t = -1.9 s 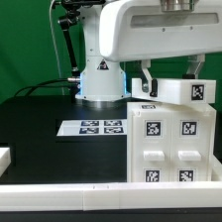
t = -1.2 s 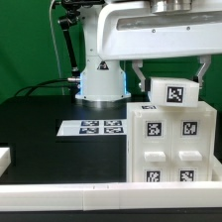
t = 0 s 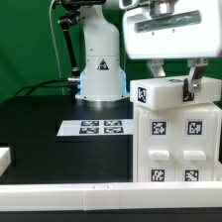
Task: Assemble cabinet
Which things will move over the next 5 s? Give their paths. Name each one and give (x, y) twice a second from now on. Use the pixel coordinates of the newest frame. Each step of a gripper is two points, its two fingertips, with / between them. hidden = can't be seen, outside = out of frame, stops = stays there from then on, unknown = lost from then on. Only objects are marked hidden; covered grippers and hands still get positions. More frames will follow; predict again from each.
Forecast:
white cabinet top block: (175, 92) (180, 91) (181, 91) (179, 93) (178, 94) stops
gripper: (163, 89)/(189, 91) (176, 88)/(184, 92) (183, 87)/(178, 92) (186, 87)/(177, 92) (190, 78)/(183, 81) (191, 71)/(188, 72) (176, 76)/(209, 72) (167, 77)/(217, 70) (153, 82)/(213, 71) (159, 82)/(213, 74) (163, 87)/(208, 80)

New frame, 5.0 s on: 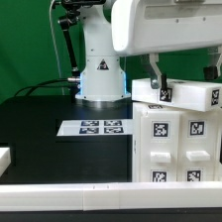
white cabinet top block: (177, 94) (179, 95) (181, 95) (182, 95) (178, 96) (176, 95) (179, 95) (181, 96) (182, 97) (180, 97) (179, 97)
gripper: (163, 87)/(208, 80) (159, 96)/(203, 89) (164, 95)/(197, 90) (160, 95)/(199, 90) (160, 95)/(200, 91) (160, 95)/(195, 92) (165, 94)/(189, 91) (174, 93)/(178, 94) (181, 91)/(170, 95) (183, 90)/(171, 95) (195, 77)/(182, 79)

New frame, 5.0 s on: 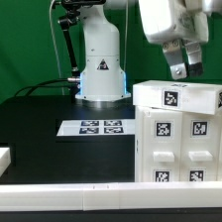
white cabinet body with doors: (179, 148) (179, 148) (179, 148) (179, 148) (179, 148) (178, 148) (178, 148) (178, 148) (176, 149) (173, 149) (173, 149)
gripper: (195, 77)/(182, 79) (194, 74)/(187, 73) (176, 75)/(207, 66) (166, 78)/(214, 66) (156, 83)/(214, 71) (151, 83)/(203, 73) (157, 85)/(194, 78) (161, 91)/(193, 84) (159, 96)/(187, 90) (157, 96)/(183, 91) (152, 95)/(188, 90)

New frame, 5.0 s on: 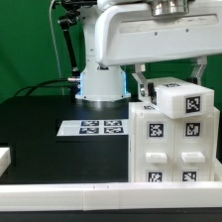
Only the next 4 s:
white cabinet top block: (176, 98) (168, 96) (168, 96) (172, 95) (178, 95) (177, 96) stops
white cabinet body with doors: (173, 149) (172, 147) (173, 147) (176, 147) (179, 146) (177, 146) stops
gripper: (152, 95)/(188, 90) (149, 93)/(189, 89) (151, 94)/(187, 90) (163, 94)/(190, 93) (174, 93)/(187, 94) (177, 93)/(179, 96) (183, 85)/(186, 88) (197, 63)/(203, 59) (196, 67)/(202, 63)

